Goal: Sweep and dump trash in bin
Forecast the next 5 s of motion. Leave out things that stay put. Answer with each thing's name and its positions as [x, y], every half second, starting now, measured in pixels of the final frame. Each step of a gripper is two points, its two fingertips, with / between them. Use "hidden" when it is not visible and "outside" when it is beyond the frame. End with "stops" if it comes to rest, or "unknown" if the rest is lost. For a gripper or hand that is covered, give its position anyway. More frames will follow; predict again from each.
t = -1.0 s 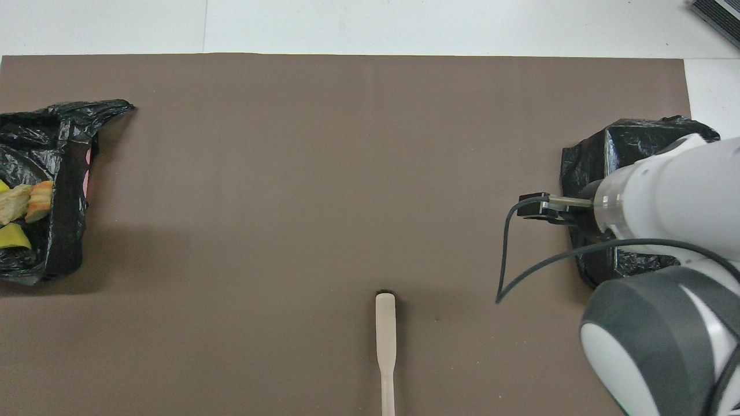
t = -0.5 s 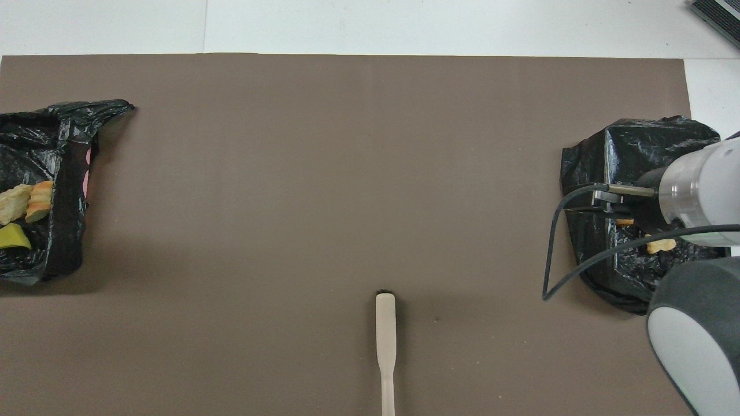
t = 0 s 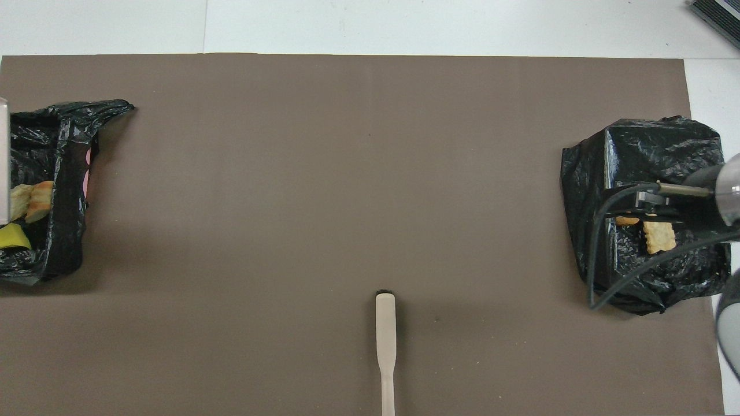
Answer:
beige dustpan: [2, 159] [120, 143] [234, 131] [319, 145] [336, 148] [365, 151] stops
robot's left gripper: outside [59, 157]/[54, 142] [206, 173]/[196, 162] [301, 195]/[287, 190] [340, 194]/[325, 193] [370, 192]/[356, 192] [377, 191]/[356, 191] [363, 183]/[319, 179] [251, 178]/[201, 171] [144, 202]/[82, 194] [78, 195]/[7, 187]
robot's right gripper: [721, 225]/[650, 215] outside/[698, 219] outside/[682, 217] outside/[676, 216] outside/[676, 215] outside/[674, 216] [738, 224]/[670, 216] outside/[675, 216] outside/[676, 217] outside/[674, 213] [739, 221]/[671, 214]

